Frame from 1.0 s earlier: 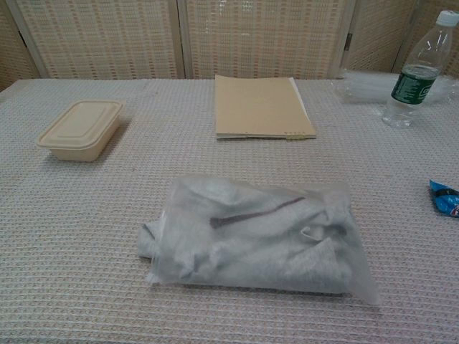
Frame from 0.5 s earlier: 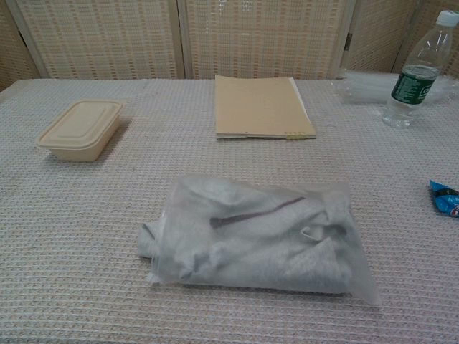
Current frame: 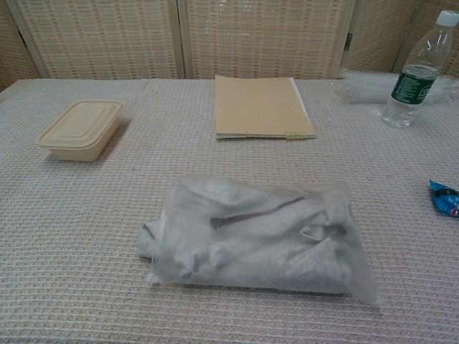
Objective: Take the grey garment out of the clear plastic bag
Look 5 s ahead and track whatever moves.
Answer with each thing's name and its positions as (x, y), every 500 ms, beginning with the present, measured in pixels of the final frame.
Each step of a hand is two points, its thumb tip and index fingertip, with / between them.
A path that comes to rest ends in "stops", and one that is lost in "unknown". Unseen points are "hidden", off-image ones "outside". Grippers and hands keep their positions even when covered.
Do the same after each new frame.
grey garment: (250, 238) (250, 238) (240, 231) (216, 214) (210, 206) (210, 206) (210, 206) (210, 206) (210, 206) (210, 206) (207, 209)
clear plastic bag: (258, 236) (258, 236) (249, 229) (225, 211) (218, 204) (218, 204) (218, 204) (218, 204) (218, 204) (218, 204) (216, 207)
left robot hand: outside outside outside outside outside outside (93, 282)/(105, 231) (118, 273)/(124, 234) (134, 262)/(136, 235) (142, 253)/(143, 238) (138, 254)/(139, 243)
right robot hand: outside (421, 326)/(352, 202) (334, 302)/(281, 199) (288, 239)/(252, 153) (296, 214)/(266, 128) outside outside outside outside outside outside

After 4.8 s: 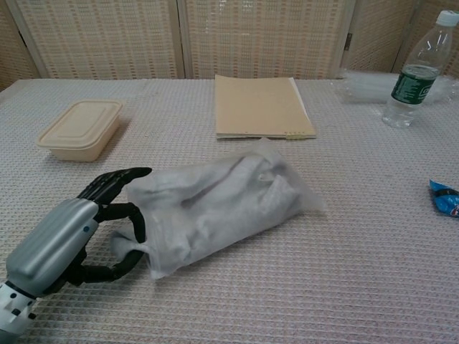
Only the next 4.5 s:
grey garment: (209, 207) (204, 213) (201, 210) (200, 209) (197, 206) (191, 203) (184, 202) (119, 197) (117, 203) (117, 204)
clear plastic bag: (217, 205) (214, 210) (211, 209) (209, 207) (206, 205) (202, 202) (218, 199) (301, 181) (339, 192) (339, 193)
left robot hand: (140, 252)/(141, 241) (134, 259)/(136, 247) (128, 248)/(130, 237) (123, 241)/(125, 230) (117, 235)/(119, 224) (112, 230)/(113, 219) (89, 211)/(90, 200) (4, 171)/(6, 159) (22, 216)/(27, 120) outside
right robot hand: outside (449, 248)/(406, 139) (332, 229)/(314, 175) (309, 221)/(301, 184) (298, 215)/(299, 196) (292, 203)/(298, 197) (313, 197)/(318, 190) (396, 168)/(402, 161) outside outside

